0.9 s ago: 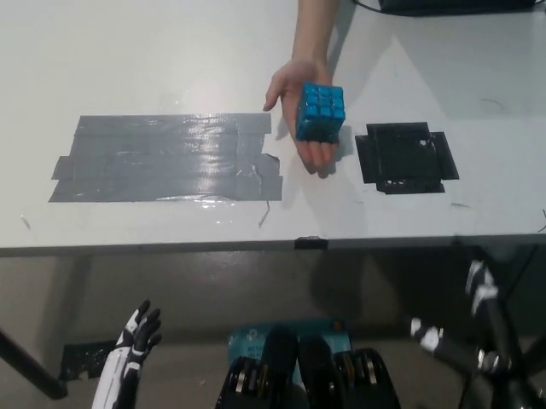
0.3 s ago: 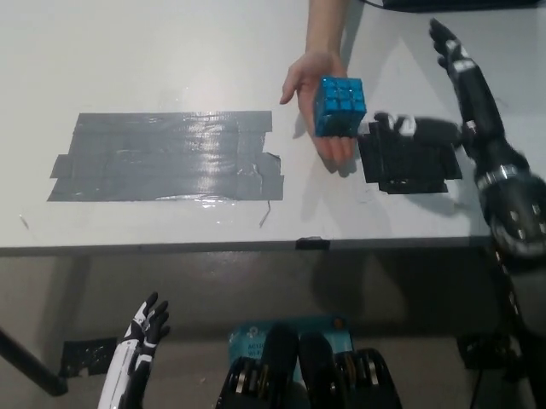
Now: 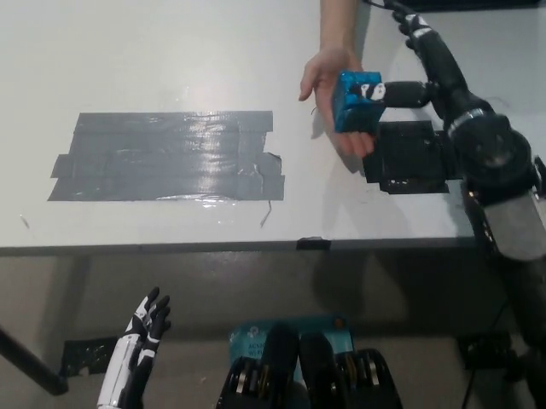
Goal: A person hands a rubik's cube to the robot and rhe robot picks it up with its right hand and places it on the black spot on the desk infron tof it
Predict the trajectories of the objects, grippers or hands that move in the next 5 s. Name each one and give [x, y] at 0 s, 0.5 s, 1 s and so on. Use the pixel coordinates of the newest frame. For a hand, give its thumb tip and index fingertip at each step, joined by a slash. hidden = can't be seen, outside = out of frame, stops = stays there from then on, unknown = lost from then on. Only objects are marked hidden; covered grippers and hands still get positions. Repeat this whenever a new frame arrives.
blue rubik's cube: [358, 101] [371, 91] [372, 88] [375, 90] [385, 89] [405, 75] [406, 106] [406, 115] [413, 17] [386, 92] [274, 153]
human hand: [301, 99]/[347, 155] [313, 86]/[361, 142] [316, 77]/[357, 140] [322, 71]/[355, 140] [332, 60]/[354, 123] [324, 0]/[334, 20] outside outside outside outside outside
left robot hand: [168, 309]/[157, 289] [168, 297]/[158, 276] [170, 305]/[158, 279] [172, 311]/[158, 281] [174, 311]/[159, 281] [174, 313]/[158, 284] [177, 312]/[161, 283] [177, 311]/[162, 282] [175, 307]/[163, 278] [173, 300]/[163, 274] [170, 303]/[161, 276]
right robot hand: [351, 89]/[386, 3] [337, 91]/[358, 6] [352, 106]/[356, 32] [364, 119]/[367, 56] [374, 115]/[397, 59] [396, 94]/[406, 38] [393, 125]/[406, 72] [391, 137]/[404, 86] [399, 30]/[418, 0] [380, 12]/[417, 0] [376, 87]/[402, 26]

